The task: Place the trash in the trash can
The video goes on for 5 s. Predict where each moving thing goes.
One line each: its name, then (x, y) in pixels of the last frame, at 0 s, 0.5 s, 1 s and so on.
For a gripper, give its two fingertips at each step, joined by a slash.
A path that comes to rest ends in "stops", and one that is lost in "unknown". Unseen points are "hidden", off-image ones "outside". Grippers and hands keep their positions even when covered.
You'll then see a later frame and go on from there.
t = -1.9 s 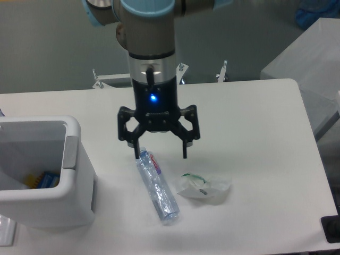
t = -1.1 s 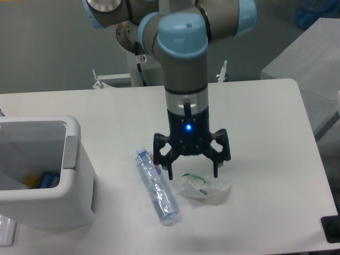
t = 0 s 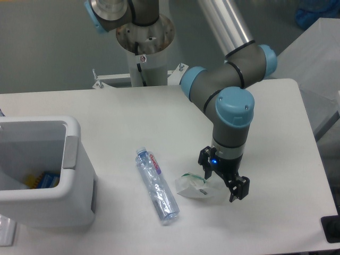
crumpled white plastic wrapper: (203, 188) (202, 188) (200, 189) (203, 202) (206, 215) (154, 199) (48, 162) (40, 168) (32, 173) (24, 179) (24, 179)
gripper: (232, 199)/(210, 177) (225, 202)/(204, 181) (214, 197)/(207, 192) (213, 197)/(213, 197) (232, 202)/(232, 202) (179, 179)/(179, 179) (83, 140)/(83, 140) (32, 133)/(30, 132) (44, 143)/(20, 127) (108, 149)/(73, 137) (188, 176)/(153, 177)

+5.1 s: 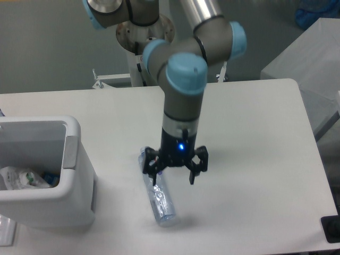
clear plastic bottle: (157, 187) (157, 187) (157, 187) (157, 187) (158, 188) (167, 189) (172, 188) (129, 172) (87, 157) (54, 150) (28, 147)
gripper: (192, 181)/(158, 183) (197, 202)/(167, 204) (189, 211)/(159, 213) (183, 211)/(154, 213) (179, 210)/(154, 212) (176, 212)/(157, 212) (188, 214)/(169, 215) (207, 200)/(180, 199) (132, 171)/(97, 164) (6, 161)/outside (0, 171)/outside

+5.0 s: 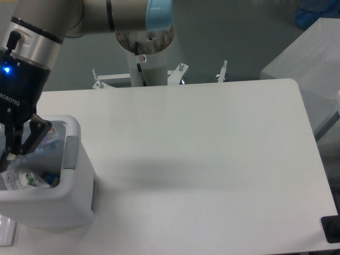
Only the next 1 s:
clear plastic bottle: (28, 147) (37, 160) (28, 167)
gripper: (0, 171)/outside (32, 173)/outside (61, 175)/(9, 157)

